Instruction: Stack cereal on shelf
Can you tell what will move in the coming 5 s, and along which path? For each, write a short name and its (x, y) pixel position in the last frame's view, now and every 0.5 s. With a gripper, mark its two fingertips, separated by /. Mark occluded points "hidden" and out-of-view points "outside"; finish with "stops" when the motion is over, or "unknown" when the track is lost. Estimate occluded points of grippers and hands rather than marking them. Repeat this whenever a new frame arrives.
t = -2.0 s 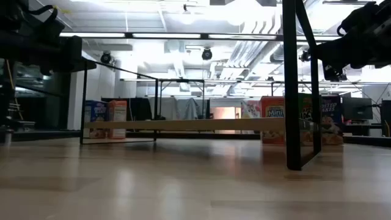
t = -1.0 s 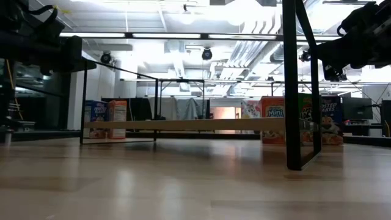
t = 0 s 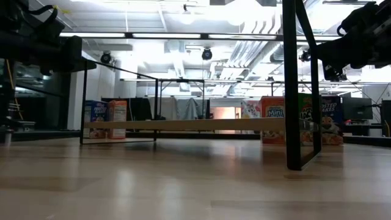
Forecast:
robot's right gripper: (308, 51)/(308, 51) (308, 51)/(308, 51) (308, 51)/(308, 51) (308, 51)/(308, 51) (308, 51)/(308, 51) (308, 51)/(308, 51) (308, 51)/(308, 51) (308, 51)/(308, 51) (308, 51)/(308, 51) (308, 51)/(308, 51) outside

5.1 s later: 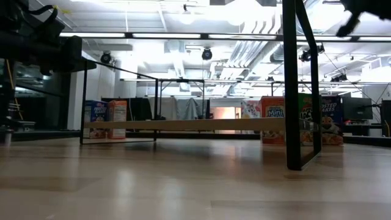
green Apple Jacks cereal box: (305, 119) (305, 119) (305, 119) (305, 119) (305, 119) (305, 119) (285, 95) (259, 61) (269, 68) (268, 74) (268, 79)
robot's right gripper: outside (286, 19)/(288, 22) (308, 66)/(298, 72) (306, 89)/(289, 90) (307, 100)/(290, 101) (304, 106)/(290, 106) (294, 94)/(287, 95) (263, 18)/(254, 24) (275, 53)/(261, 56) (274, 62)/(261, 66) (274, 61)/(257, 66)

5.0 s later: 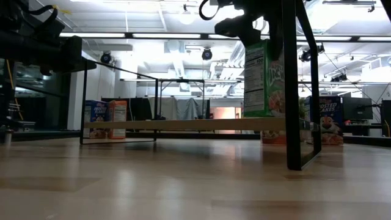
robot's left gripper: (96, 66)/(96, 66) (96, 66)/(96, 66) (96, 66)/(96, 66) (96, 66)/(96, 66) (96, 66)/(96, 66) (96, 66)/(96, 66) (101, 55)/(102, 55) outside outside outside outside
robot's right gripper: (274, 61)/(257, 66) (282, 58)/(258, 65) (283, 59)/(258, 64) (258, 22)/(236, 30) (254, 12)/(245, 22) (266, 11)/(266, 27) outside/(250, 4) outside/(249, 2) outside/(249, 4) outside outside/(250, 5)

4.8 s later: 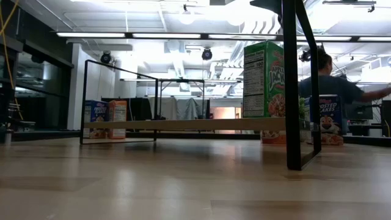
green Apple Jacks cereal box: hidden hidden hidden hidden hidden (102, 17) (117, 18) (126, 20) (126, 20) (129, 18) (140, 11)
robot's left gripper: outside outside outside outside (28, 17)/(2, 8) (118, 7)/(110, 2) (127, 10)/(121, 6) (127, 10)/(121, 6) (127, 11)/(121, 6) (127, 10)/(121, 6) (134, 4)/outside
robot's right gripper: outside/(250, 2) outside/(250, 8) outside/(251, 10) outside/(251, 11) outside/(253, 9) outside (291, 22)/(291, 22) (286, 33)/(286, 33) (285, 46)/(285, 46) (289, 50)/(289, 50) (279, 57)/(279, 57)

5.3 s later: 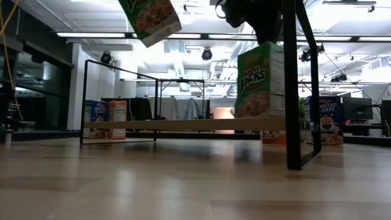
green Apple Jacks cereal box: (147, 6) (148, 5) (149, 4) (149, 4) (148, 4) (148, 5) (172, 11) (228, 36) (241, 55) (236, 70) (234, 73)
robot's left gripper: outside outside outside outside outside outside outside (231, 20)/(223, 18) (239, 43)/(232, 43) (242, 45)/(230, 44) (246, 25)/(235, 22)
robot's right gripper: (264, 60)/(264, 60) (259, 54)/(259, 54) (265, 59)/(265, 59) (268, 64)/(268, 64) (271, 61)/(271, 61) (278, 59)/(278, 59) (289, 25)/(289, 25) (290, 18)/(290, 18) (290, 18)/(290, 18) (289, 18)/(289, 18) (286, 18)/(286, 18)

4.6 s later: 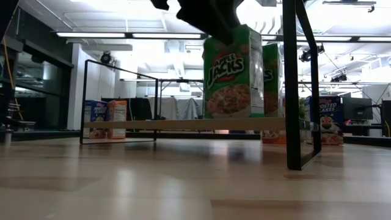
green Apple Jacks cereal box: (234, 73) (235, 73) (235, 73) (235, 73) (240, 73) (244, 72) stops
robot's left gripper: (245, 42)/(234, 41) (239, 14)/(227, 10) (188, 36)/(188, 35) (201, 85)/(201, 85) (212, 98)/(212, 98) (213, 95)/(213, 95) (181, 13)/(181, 13) outside outside outside outside
robot's right gripper: (288, 18)/(288, 18) (286, 18)/(286, 18) (282, 16)/(282, 16) (279, 16)/(279, 16) (279, 16)/(279, 16) (279, 16)/(279, 16) (276, 20)/(278, 22) (270, 41)/(274, 48) (266, 61)/(268, 67) (270, 80)/(270, 82) (278, 103)/(272, 105)

